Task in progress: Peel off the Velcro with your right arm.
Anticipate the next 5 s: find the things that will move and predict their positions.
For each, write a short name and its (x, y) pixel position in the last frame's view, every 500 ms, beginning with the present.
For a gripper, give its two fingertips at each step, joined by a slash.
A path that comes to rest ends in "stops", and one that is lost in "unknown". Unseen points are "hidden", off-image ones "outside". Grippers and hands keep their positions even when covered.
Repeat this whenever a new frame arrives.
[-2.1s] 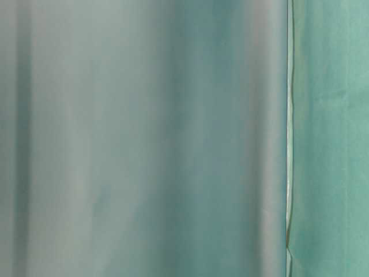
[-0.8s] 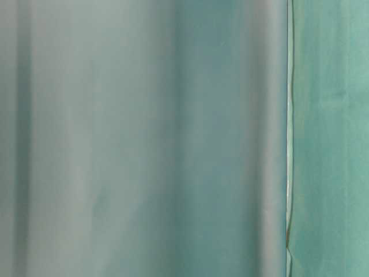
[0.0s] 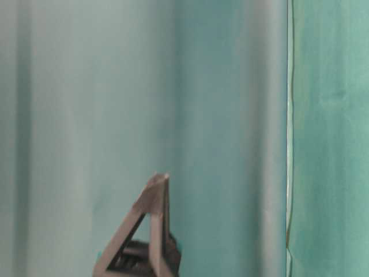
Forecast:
black Velcro strap: hidden hidden hidden hidden hidden hidden hidden hidden (196, 154) (164, 172) (154, 177)
left gripper: (163, 175)/(159, 174) (197, 147)/(192, 145) (269, 152)/(256, 149) (332, 157)/(308, 154) outside outside outside outside (209, 180)/(208, 182) (174, 194)/(177, 197) (160, 194)/(165, 198)

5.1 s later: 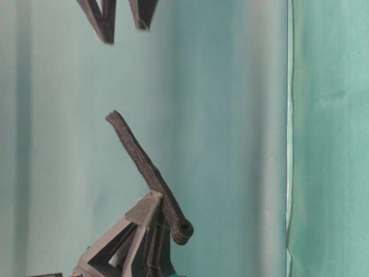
black Velcro strap: (153, 178) (160, 183) (162, 184) (163, 185) (164, 185) (164, 186) (166, 187) (168, 188) stops
left gripper: (158, 193)/(163, 198) (163, 197)/(169, 202) (166, 199)/(171, 204) (166, 199)/(172, 204) (167, 200)/(172, 205) (168, 200)/(173, 205) (169, 201)/(175, 206) (172, 202)/(177, 207) stops
right gripper: (109, 43)/(143, 29) (118, 84)/(153, 80) (123, 103)/(160, 102) (125, 112)/(161, 112) (126, 117)/(162, 118) (126, 119)/(163, 120) (126, 119)/(163, 120) (127, 118)/(164, 119) (132, 120)/(170, 119) (137, 122)/(175, 121) (141, 122)/(171, 121)

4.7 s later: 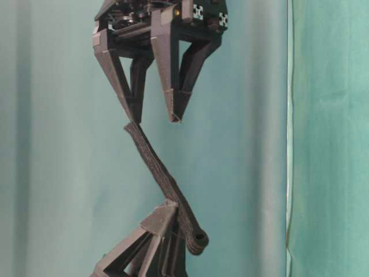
black Velcro strap: (169, 188) (168, 187) (168, 187) (168, 188) (172, 190) (176, 192) (179, 194) (180, 196) (181, 196) (183, 197) (184, 196)
left gripper: (173, 202)/(178, 208) (173, 203)/(178, 208) (173, 203)/(178, 208) (174, 203)/(179, 208) (177, 204)/(183, 210) (181, 206)/(187, 212) (185, 208)/(190, 214) (186, 209)/(192, 215) (188, 210)/(193, 215) (189, 211)/(194, 216) (190, 212)/(195, 217)
right gripper: (137, 122)/(175, 122) (145, 121)/(168, 120) (148, 121)/(164, 120) (145, 122)/(161, 122) (144, 126)/(160, 126) (143, 131)/(159, 130) (141, 135)/(156, 135) (137, 138)/(147, 138) (136, 138)/(143, 138) (138, 139)/(143, 139) (149, 144)/(155, 144)

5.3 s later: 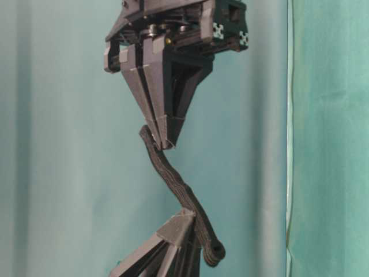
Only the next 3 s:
black Velcro strap: (184, 195) (186, 196) (189, 200) (191, 202) (192, 205) (197, 204) (203, 202)
right gripper: (161, 149)/(167, 148) (172, 164)/(178, 164) (188, 182)/(195, 181) (206, 200)/(213, 198) (218, 211)/(225, 209) (241, 219)/(248, 216) (264, 219)/(272, 216)

